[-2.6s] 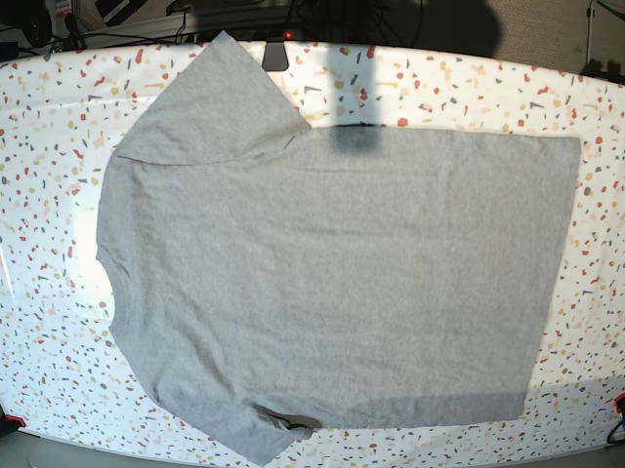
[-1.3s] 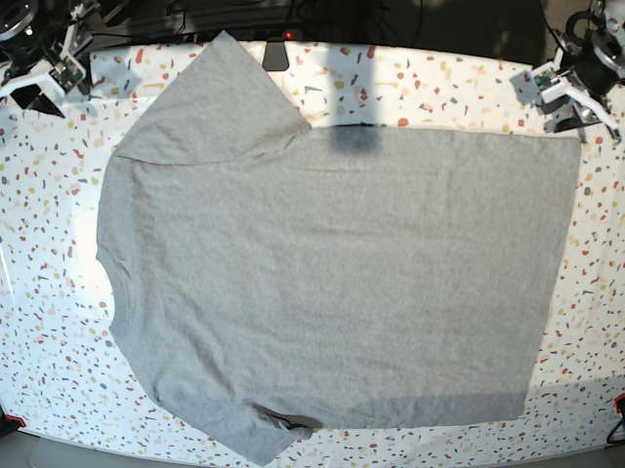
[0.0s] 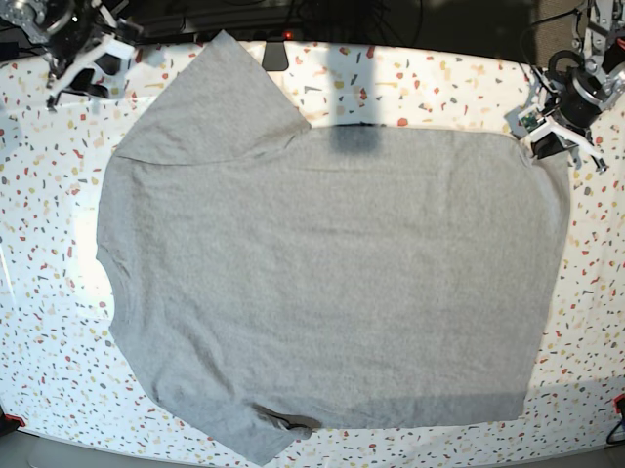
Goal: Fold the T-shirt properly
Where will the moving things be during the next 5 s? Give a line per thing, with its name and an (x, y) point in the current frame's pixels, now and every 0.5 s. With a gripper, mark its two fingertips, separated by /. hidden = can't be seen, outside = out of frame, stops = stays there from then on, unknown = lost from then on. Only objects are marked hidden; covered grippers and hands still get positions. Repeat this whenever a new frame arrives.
grey T-shirt: (320, 261) (320, 261) (320, 262) (319, 259) (314, 239) (309, 211) (310, 232) (313, 263) stops
robot's left gripper: (536, 149)/(536, 148) (536, 148)/(535, 146) (536, 148)/(535, 146) (535, 146)/(535, 145) (558, 131)/(557, 130) (558, 102)/(557, 101) (571, 152)/(569, 151) (583, 183)/(582, 182) (561, 192)/(560, 191) (562, 199)/(561, 199) (600, 201)/(582, 194)
robot's right gripper: (121, 64)/(112, 91) (161, 82)/(156, 108) (180, 92)/(179, 117) (181, 104)/(181, 106) (156, 89)/(156, 90) (142, 56)/(141, 57) (137, 137)/(136, 138) (151, 182)/(150, 183) (152, 196)/(151, 197) (150, 192)/(149, 193) (165, 203)/(152, 216)

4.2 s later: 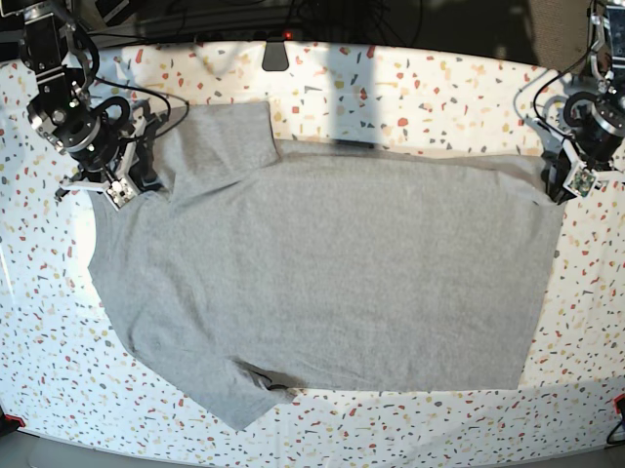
robot's left gripper: (559, 201)/(557, 200) (588, 195)/(570, 186) (602, 209)/(583, 202) (598, 212)/(578, 205) stops
robot's right gripper: (150, 192)/(149, 193) (154, 193)/(153, 194) (176, 198)/(163, 213) (169, 130)/(160, 147) (176, 82)/(173, 99) (179, 92)/(176, 109) (174, 108)/(174, 109) (179, 141)/(179, 143) (174, 98)/(171, 122) (177, 100)/(176, 123) (189, 109)/(189, 122)

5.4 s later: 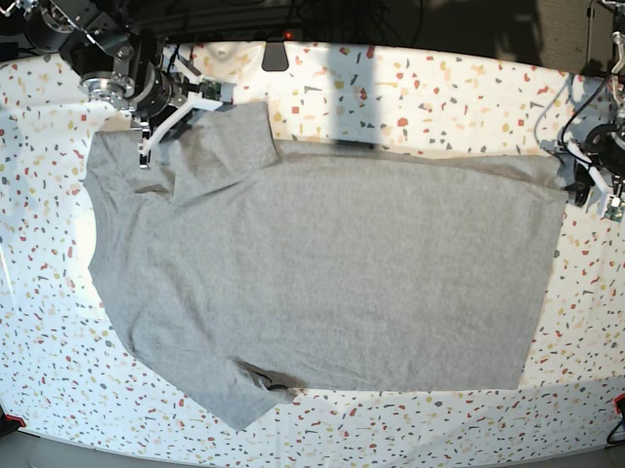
robot's left gripper: (598, 211)/(579, 204) (598, 207)/(579, 200) (594, 205)/(575, 198) (594, 205)/(575, 198) (616, 212)/(597, 204) (600, 187)/(584, 170) (569, 164)/(556, 147) (560, 169)/(548, 153) (572, 173)/(561, 158) (556, 152)/(555, 152) (560, 155)/(559, 154)
robot's right gripper: (189, 122)/(189, 124) (199, 191)/(199, 193) (232, 233)/(231, 234) (222, 259)/(221, 261) (219, 258)/(202, 281) (176, 187)/(158, 210) (179, 116)/(162, 140) (168, 113)/(152, 136) (160, 118)/(144, 141) (152, 114)/(135, 137) (146, 100)/(132, 123)

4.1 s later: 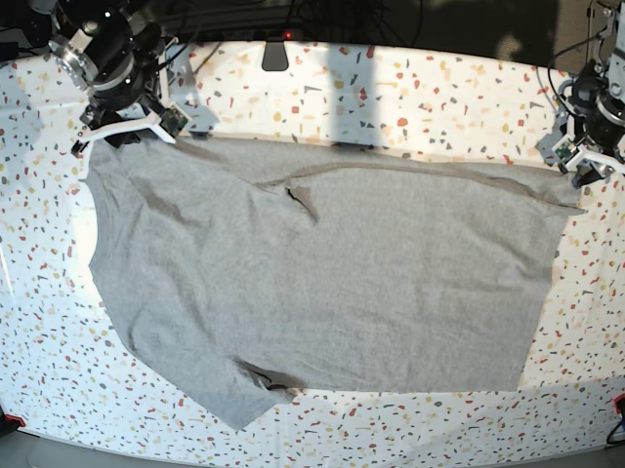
grey T-shirt: (317, 269) (317, 269) (317, 269) (317, 269) (317, 269) (319, 260) (325, 220) (327, 205) (327, 200) stops
robot's left gripper: (568, 168)/(559, 154) (557, 152)/(556, 152) (560, 155)/(559, 154) (560, 155)/(559, 154) (560, 155)/(559, 154) (562, 149)/(561, 148) (584, 115)/(583, 114) (583, 88)/(583, 87) (595, 95)/(577, 78) outside/(618, 111) outside/(622, 199)
robot's right gripper: (162, 120)/(145, 143) (153, 108)/(136, 131) (145, 104)/(131, 126) (145, 130)/(133, 152) (145, 118)/(137, 138) (142, 121)/(141, 123) (121, 77)/(120, 78) (122, 57)/(121, 58) (114, 37)/(102, 55) (89, 78)/(75, 96) (111, 149)/(93, 165)

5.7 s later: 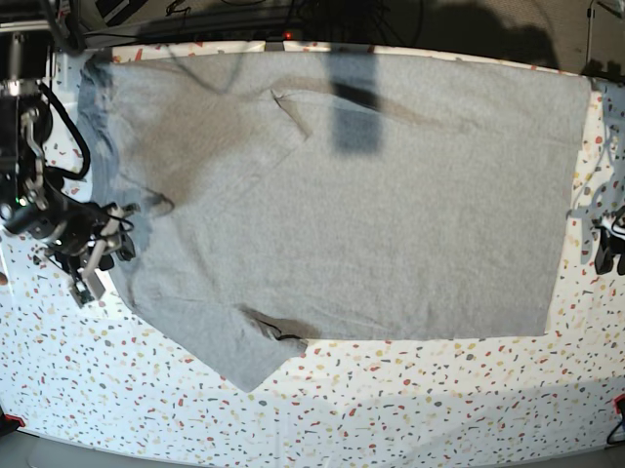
robot's left gripper: (619, 272)/(600, 271) (586, 318)/(568, 321) (569, 310)/(550, 312) (559, 309)/(541, 311) (551, 296)/(537, 297) (536, 304)/(534, 304) (534, 298)/(533, 298) (524, 297)/(523, 296) stops
robot's right gripper: (135, 259)/(118, 269) (142, 266)/(126, 274) (135, 255)/(120, 263) (135, 254)/(119, 262) (134, 252)/(118, 260) (139, 265)/(123, 274) (135, 312)/(107, 321) (122, 287)/(95, 295) (153, 301)/(125, 310) (157, 298)/(130, 305) (156, 292)/(129, 299)

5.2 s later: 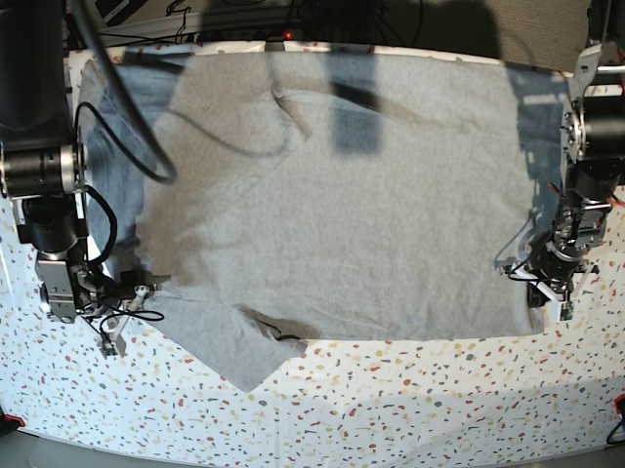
grey T-shirt: (327, 200) (326, 207) (325, 210) (324, 210) (318, 215) (312, 222) (318, 216) (321, 192) (321, 177) (319, 169) (318, 167)
robot's left gripper: (523, 297)/(522, 297) (527, 312)/(525, 312) (526, 315)/(524, 315) (527, 304)/(526, 304) (505, 350)/(504, 349) (516, 304)/(514, 304) (537, 307)/(536, 307) (557, 299)/(556, 299) (573, 263)/(572, 263) (572, 217)/(571, 217) (570, 188)/(569, 187)
robot's right gripper: (158, 294)/(142, 298) (146, 324)/(145, 324) (142, 310)/(140, 310) (145, 306)/(143, 306) (138, 344)/(137, 344) (151, 328)/(150, 328) (125, 317)/(123, 318) (98, 302)/(97, 302) (90, 276)/(88, 276) (105, 234)/(103, 234) (109, 224)/(107, 224)

